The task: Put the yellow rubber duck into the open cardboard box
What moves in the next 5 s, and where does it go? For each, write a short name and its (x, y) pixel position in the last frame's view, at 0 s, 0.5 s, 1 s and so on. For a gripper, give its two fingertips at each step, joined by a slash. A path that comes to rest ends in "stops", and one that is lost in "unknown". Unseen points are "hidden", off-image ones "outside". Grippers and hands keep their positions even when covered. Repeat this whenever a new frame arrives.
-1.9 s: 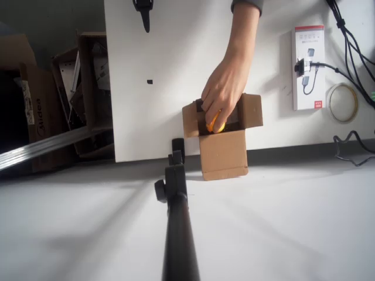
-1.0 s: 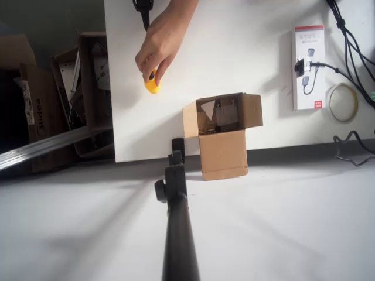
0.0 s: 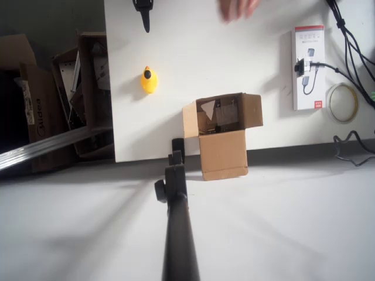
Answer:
black robot gripper: (148, 32)/(148, 31) (148, 32)/(148, 31) (148, 32)/(148, 31) (148, 32)/(148, 31) (148, 32)/(148, 31) (145, 30)/(145, 29) (139, 28)/(139, 27) (138, 41)/(138, 40) (144, 57)/(144, 56) (148, 69)/(147, 65) (151, 77)/(149, 69)

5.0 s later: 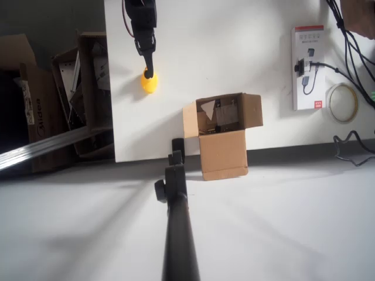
yellow rubber duck: (149, 80) (149, 80) (149, 80) (150, 75) (151, 69) (163, 71) (182, 78) (199, 86) (209, 96) (214, 107) (205, 122)
black robot gripper: (151, 77)/(149, 69) (151, 83)/(149, 74) (151, 81)/(149, 76) (151, 75)/(150, 70) (152, 68)/(151, 63) (164, 69)/(163, 65) (184, 76)/(182, 73) (202, 84)/(199, 81) (211, 94)/(209, 90) (219, 102)/(216, 97) (221, 105)/(212, 95)

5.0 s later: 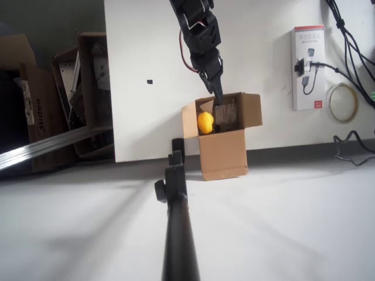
black robot gripper: (221, 105)/(212, 95) (196, 71)/(190, 64) (171, 38)/(169, 34) (156, 18)/(156, 16) outside outside outside (142, 27)/(142, 26) (147, 31)/(147, 30) stops

